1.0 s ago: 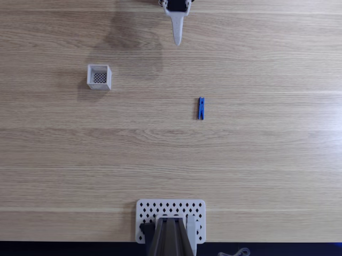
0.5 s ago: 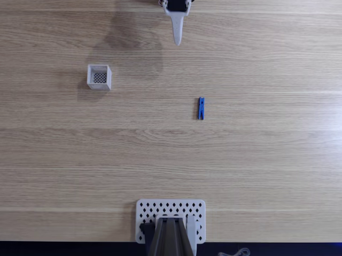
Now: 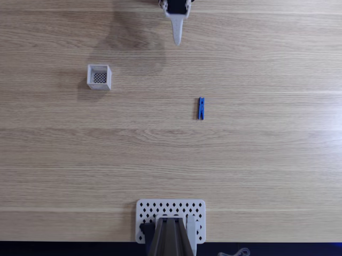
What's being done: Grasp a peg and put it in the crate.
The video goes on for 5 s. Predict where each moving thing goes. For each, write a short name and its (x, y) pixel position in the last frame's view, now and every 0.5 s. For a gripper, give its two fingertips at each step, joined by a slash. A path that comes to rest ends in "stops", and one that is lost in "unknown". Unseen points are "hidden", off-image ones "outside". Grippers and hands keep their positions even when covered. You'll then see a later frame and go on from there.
blue clothes peg: (201, 108) (201, 108) (201, 108) (201, 108) (200, 109) (197, 109) (194, 110) (168, 100) (141, 90) (112, 77) (95, 71)
gripper: (178, 45)/(178, 45) (175, 55)/(175, 55) (193, 80)/(193, 80) (196, 97)/(203, 96) (198, 101)/(210, 100) (197, 105)/(209, 104) (193, 105)/(195, 105) (194, 103)/(196, 103) (155, 93)/(158, 93) (112, 70)/(114, 71) (97, 71)/(99, 73)

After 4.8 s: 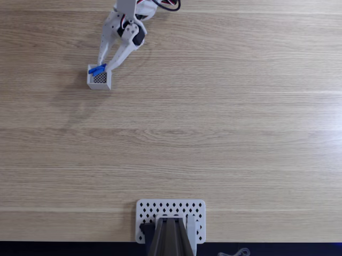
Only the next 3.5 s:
blue clothes peg: (97, 70) (91, 73) (90, 76) (97, 77) stops
gripper: (104, 69)/(106, 70) (92, 74)/(95, 75) (93, 74)/(97, 77) (94, 74)/(95, 75) (109, 78)/(109, 78) (168, 66)/(168, 66) (183, 53)/(183, 53) (183, 48)/(183, 48)

